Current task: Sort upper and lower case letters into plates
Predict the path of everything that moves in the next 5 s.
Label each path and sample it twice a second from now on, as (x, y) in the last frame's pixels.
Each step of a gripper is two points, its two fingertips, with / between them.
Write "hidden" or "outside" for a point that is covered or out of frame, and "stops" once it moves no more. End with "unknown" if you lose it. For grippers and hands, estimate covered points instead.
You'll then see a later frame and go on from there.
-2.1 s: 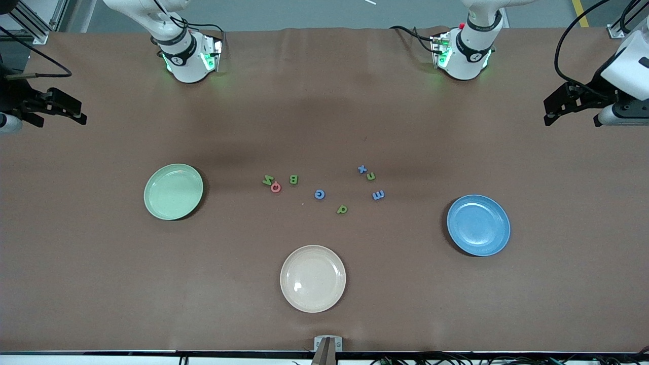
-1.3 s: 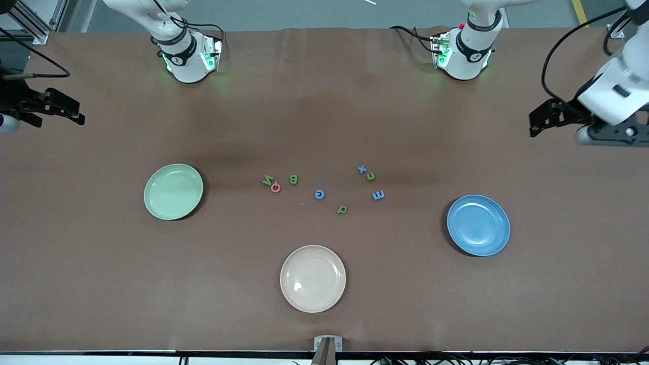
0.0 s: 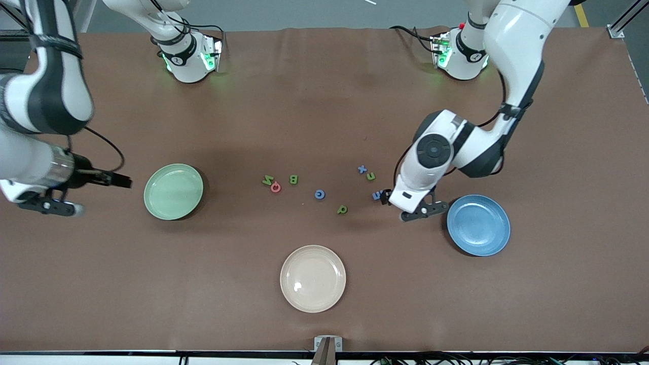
red letter Q: (276, 188) (276, 188) (276, 188) (276, 188) (276, 188) (278, 184) (282, 178) stops
blue letter m: (378, 195) hidden hidden hidden hidden hidden hidden hidden hidden (484, 231) (484, 231)
robot's left gripper: (390, 203)/(417, 196) (375, 204)/(397, 196) (372, 200)/(391, 193) (373, 199)/(389, 193) (377, 203)/(387, 199) (425, 229)/(435, 223) (484, 236)/(493, 231) (483, 236)/(499, 228) (451, 235)/(477, 224) (390, 225)/(414, 212) (352, 228)/(370, 211)
robot's right gripper: (96, 178)/(128, 183) (163, 193)/(188, 202) (220, 190)/(242, 201) (239, 189)/(261, 199) (246, 186)/(267, 196) (254, 182)/(273, 193) (260, 174)/(280, 184) (260, 177)/(278, 184) (263, 181)/(271, 184) (221, 189)/(230, 191) (159, 190)/(168, 191)

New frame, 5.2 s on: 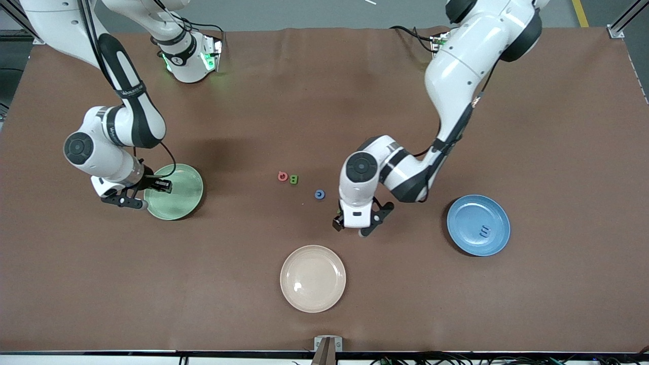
robot's left gripper: (342, 226)/(358, 209) (336, 219)/(351, 202) (336, 215)/(349, 202) (339, 214)/(346, 206) (369, 233)/(375, 225) (406, 225)/(414, 217) (446, 215)/(455, 209) (471, 218)/(481, 212) (489, 219)/(498, 214) (486, 218)/(495, 214) (470, 218)/(494, 207)
robot's right gripper: (161, 189)/(170, 190) (170, 185)/(179, 187) (170, 184)/(193, 190) (225, 175)/(248, 185) (274, 175)/(293, 190) (305, 181)/(318, 203) (312, 183)/(323, 203) (317, 191)/(322, 199) (301, 198)/(306, 206) (225, 195)/(232, 202) (175, 187)/(183, 192)

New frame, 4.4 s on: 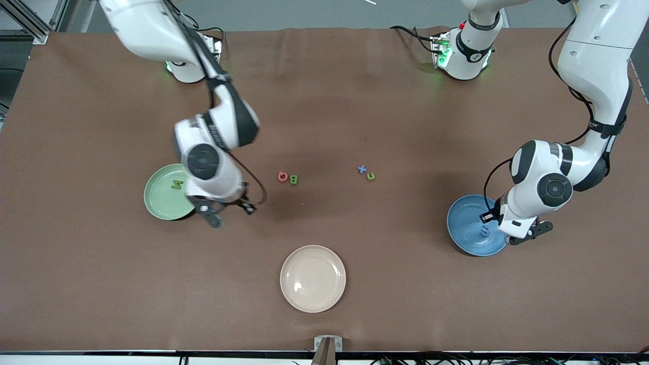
robot's left gripper: (486, 218)/(496, 214) (476, 219)/(498, 209) (428, 201)/(454, 190) (382, 182)/(405, 171) (368, 179)/(387, 171) (365, 177)/(382, 171) (364, 177)/(379, 171) (365, 179)/(378, 174) (368, 180)/(375, 178) (386, 202)/(393, 198) (443, 220)/(450, 217)
robot's right gripper: (241, 198)/(249, 206) (177, 185)/(186, 191) (177, 193)/(185, 198) (184, 194)/(191, 199) (177, 185)/(196, 198) (218, 180)/(238, 196) (258, 173)/(276, 189) (274, 166)/(288, 183) (276, 169)/(287, 186) (278, 171)/(287, 187) (281, 175)/(286, 184)

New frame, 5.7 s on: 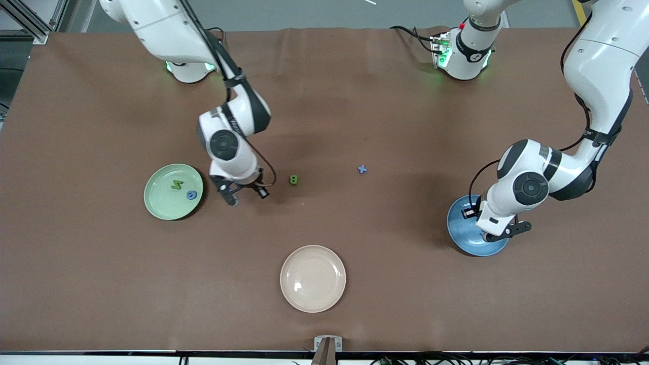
robot's left gripper: (470, 214)/(480, 211) (448, 214)/(474, 206) (393, 196)/(416, 184) (362, 181)/(382, 171) (357, 178)/(375, 170) (354, 174)/(370, 167) (355, 173)/(366, 169) (361, 180)/(367, 177) (390, 215)/(397, 211) (442, 232)/(450, 229) (478, 233)/(486, 230)
robot's right gripper: (257, 183)/(263, 192) (189, 194)/(198, 201) (148, 200)/(158, 205) (166, 199)/(176, 203) (160, 197)/(180, 205) (206, 186)/(228, 199) (256, 169)/(279, 181) (280, 168)/(304, 174) (282, 174)/(305, 177) (285, 177)/(303, 180) (289, 180)/(296, 181)

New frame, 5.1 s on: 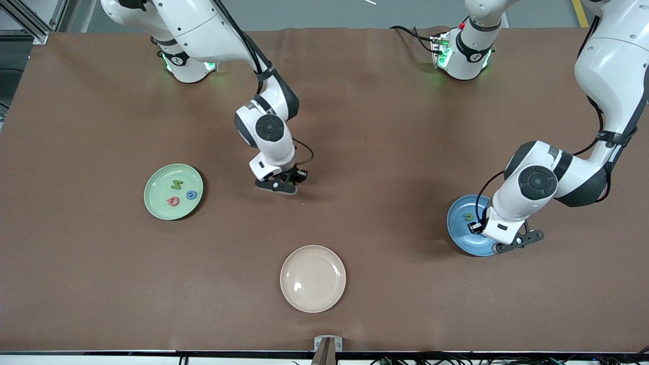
robot's left gripper: (478, 232)/(486, 229) (470, 232)/(487, 226) (480, 242)/(508, 235) (496, 242)/(529, 238) (466, 238)/(501, 236) (436, 229)/(470, 227) (488, 202)/(527, 197) (539, 155)/(582, 150) (542, 126)/(586, 121) (537, 118)/(580, 115) (533, 111)/(576, 109)
robot's right gripper: (287, 181)/(294, 183) (230, 194)/(238, 195) (175, 191)/(183, 191) (153, 192)/(160, 192) (151, 191)/(158, 191) (155, 189)/(165, 188) (128, 187)/(155, 186) (84, 173)/(117, 173) (59, 177)/(95, 178) (53, 179)/(89, 180) (50, 163)/(88, 163)

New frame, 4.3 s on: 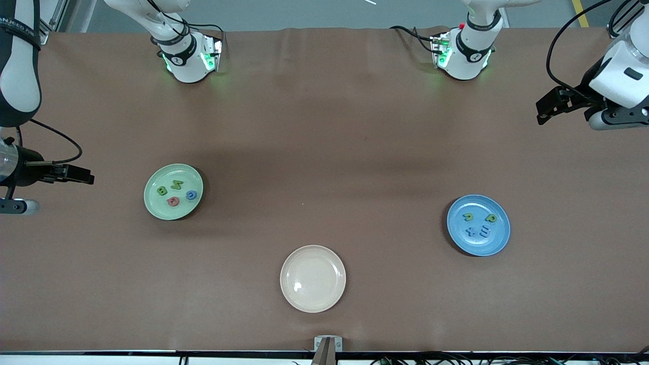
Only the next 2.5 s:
robot's right gripper: (56, 180)/(92, 181) (52, 170)/(89, 171) (46, 155)/(85, 155) (40, 138)/(79, 138) (33, 128)/(73, 128) (32, 118)/(72, 118)

